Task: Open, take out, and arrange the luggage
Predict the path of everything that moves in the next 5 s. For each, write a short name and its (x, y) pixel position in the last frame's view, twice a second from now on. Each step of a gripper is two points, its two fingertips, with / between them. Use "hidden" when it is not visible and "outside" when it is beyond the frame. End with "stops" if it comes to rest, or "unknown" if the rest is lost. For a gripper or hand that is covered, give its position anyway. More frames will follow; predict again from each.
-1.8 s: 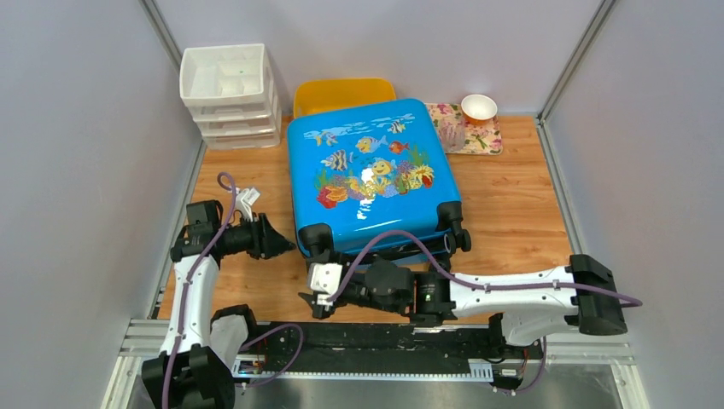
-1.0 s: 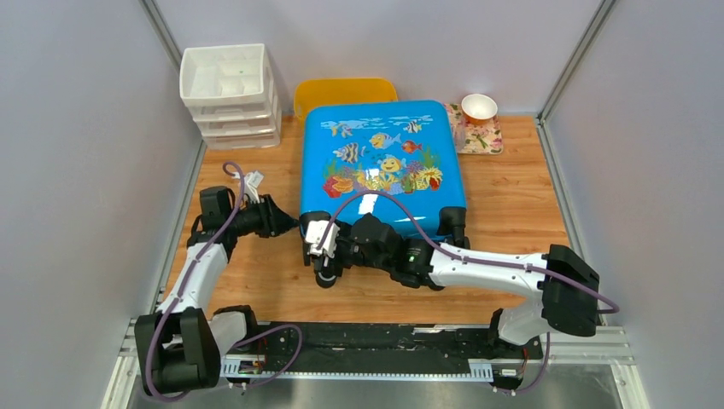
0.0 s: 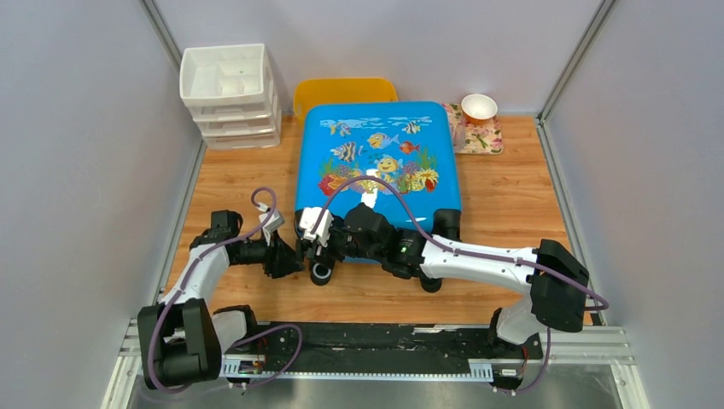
robot's left gripper: (301, 258)/(305, 268) (300, 255)/(304, 266) (305, 247)/(307, 258) (307, 252)/(307, 252) (302, 250)/(302, 250) (294, 231)/(294, 231) (296, 212)/(296, 212) (290, 190)/(297, 198) (259, 170)/(271, 178) (281, 152)/(292, 160) (290, 164)/(301, 171)
robot's right gripper: (307, 249)/(314, 226) (307, 249)/(314, 226) (307, 249)/(314, 226) (308, 249)/(314, 226) (309, 249)/(316, 226) (318, 250)/(324, 229) (337, 256)/(342, 237) (340, 248)/(348, 225) (434, 150)/(456, 141) (468, 162)/(488, 160) (454, 181)/(471, 179)

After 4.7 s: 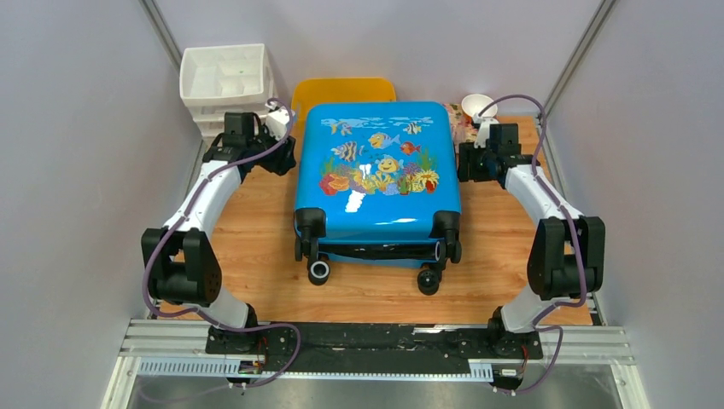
blue fish-print suitcase: (378, 191) (378, 191) (374, 193) (359, 199) (356, 208) (381, 220) (405, 233) (419, 243) (391, 258) (402, 232) (416, 220)
robot's left gripper: (285, 157)/(296, 164) (293, 159)/(304, 166) (289, 188)/(299, 196) (264, 169)/(278, 175) (266, 154)/(280, 157) (301, 137)/(312, 141) (385, 142)/(392, 153) (243, 152)/(259, 153) (266, 242)/(283, 238) (327, 167)/(343, 173) (291, 139)/(310, 141)
robot's right gripper: (458, 174)/(476, 172) (453, 191)/(468, 187) (452, 215)/(467, 208) (417, 261)/(428, 250) (424, 257)/(429, 236) (486, 177)/(499, 174) (521, 188)/(538, 188) (508, 233)/(522, 223) (472, 259)/(478, 239) (493, 266)/(504, 244) (512, 225)/(526, 201)

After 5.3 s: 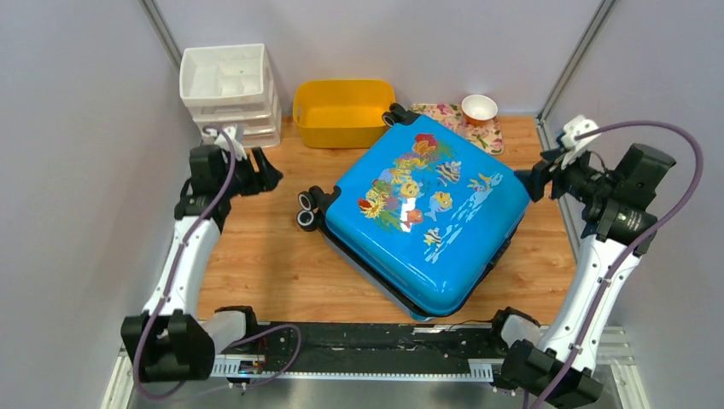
blue fish-print suitcase: (423, 214) (423, 214) (413, 233) (411, 236) (415, 229) (418, 222) (435, 215) (450, 212) (457, 212) stops
robot's left gripper: (262, 177)/(282, 173) (291, 247)/(305, 242) (298, 230)/(313, 225) (322, 219)/(338, 215) (341, 188)/(357, 185) (327, 233)/(341, 233) (334, 238)/(348, 237) (367, 220)/(382, 221) (351, 209)/(369, 212) (353, 212)/(375, 213) (366, 220)/(384, 217)
robot's right gripper: (515, 171)/(540, 154) (504, 145)/(521, 142) (491, 229)/(502, 216) (495, 222)/(510, 212) (510, 175)/(528, 171) (500, 182)/(520, 177) (484, 160)/(503, 155) (537, 188)/(561, 184) (541, 145)/(566, 138) (520, 146)/(547, 135) (499, 158)/(522, 142)

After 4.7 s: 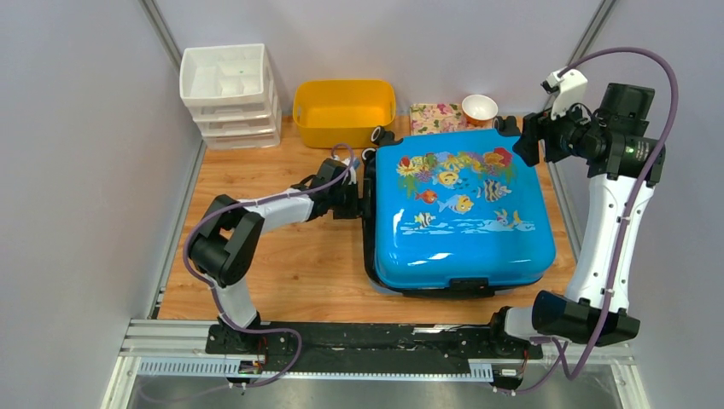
blue fish-print suitcase: (459, 211) (463, 210) (464, 207) (465, 199) (470, 192) (472, 190) (483, 186) (497, 183) (529, 184) (540, 182) (553, 176)
red folded cloth: hidden hidden hidden (458, 225) (458, 225) (458, 225) (458, 225) (464, 225) (494, 226) (503, 226) (506, 226)
robot's left gripper: (358, 217)/(380, 215) (368, 215)/(385, 214) (369, 206)/(389, 207) (397, 167)/(417, 173) (414, 152)/(432, 160) (409, 149)/(427, 157) (334, 187)/(352, 189) (358, 227)/(374, 233) (388, 230)/(405, 237) (393, 223)/(410, 232) (391, 208)/(407, 220)
robot's right gripper: (515, 147)/(542, 136) (467, 174)/(486, 151) (427, 206)/(434, 175) (383, 201)/(387, 167) (397, 210)/(393, 188) (436, 179)/(433, 161) (502, 166)/(504, 147) (522, 171)/(525, 151) (583, 207)/(597, 181) (585, 197)/(609, 166) (597, 177)/(627, 148)

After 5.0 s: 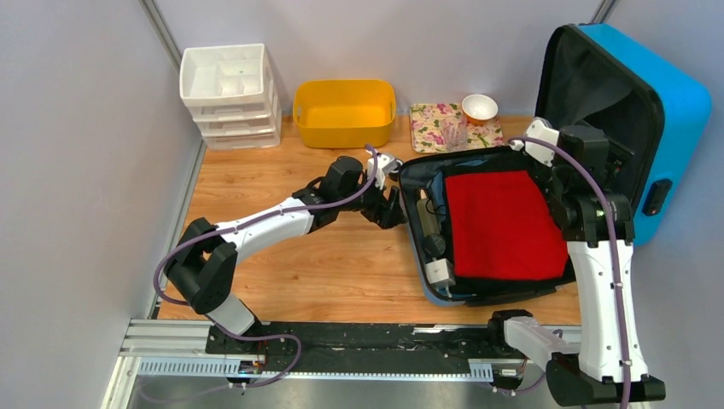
yellow plastic tub: (345, 113) (345, 113) (345, 113) (345, 113) (345, 113) (345, 113) (335, 139) (323, 169) (311, 200) (320, 207) (328, 210)
robot's left gripper: (392, 208)/(408, 220) (364, 214)/(382, 224) (328, 173)/(343, 192) (337, 144)/(343, 168) (343, 125)/(349, 149) (341, 107)/(348, 130) (343, 137)/(344, 143) (333, 156)/(333, 156) (339, 202)/(339, 202) (363, 206)/(364, 205) (382, 191)/(404, 192)
robot's right gripper: (596, 177)/(625, 148) (607, 184)/(645, 157) (530, 204)/(563, 181) (500, 220)/(527, 201) (498, 227)/(523, 208) (496, 230)/(521, 211) (496, 231)/(520, 213) (495, 232)/(520, 215) (491, 237)/(518, 224) stops

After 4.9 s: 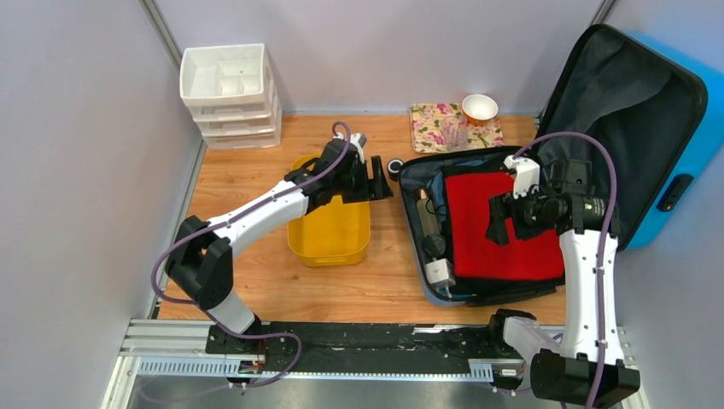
red folded cloth: (506, 226) (506, 226) (506, 226) (506, 225) (503, 225) (497, 225) (494, 225) (494, 225) (495, 225) (493, 215) (491, 210)
robot's left gripper: (370, 198)/(393, 195) (436, 221)/(452, 227) (448, 232)/(466, 234) (463, 232)/(474, 232) (471, 229)/(471, 229) (441, 223)/(454, 225) (419, 201)/(436, 203) (416, 214)/(434, 215) (415, 212)/(434, 213) (415, 215)/(434, 213) (432, 208)/(450, 200)
robot's right gripper: (487, 235)/(514, 226) (526, 209)/(555, 206) (525, 245)/(549, 244) (524, 250)/(547, 249) (524, 238)/(548, 237) (517, 224)/(539, 218) (483, 279)/(491, 267) (495, 268)/(503, 256) (495, 282)/(504, 264) (506, 254)/(506, 254) (507, 243)/(508, 243)

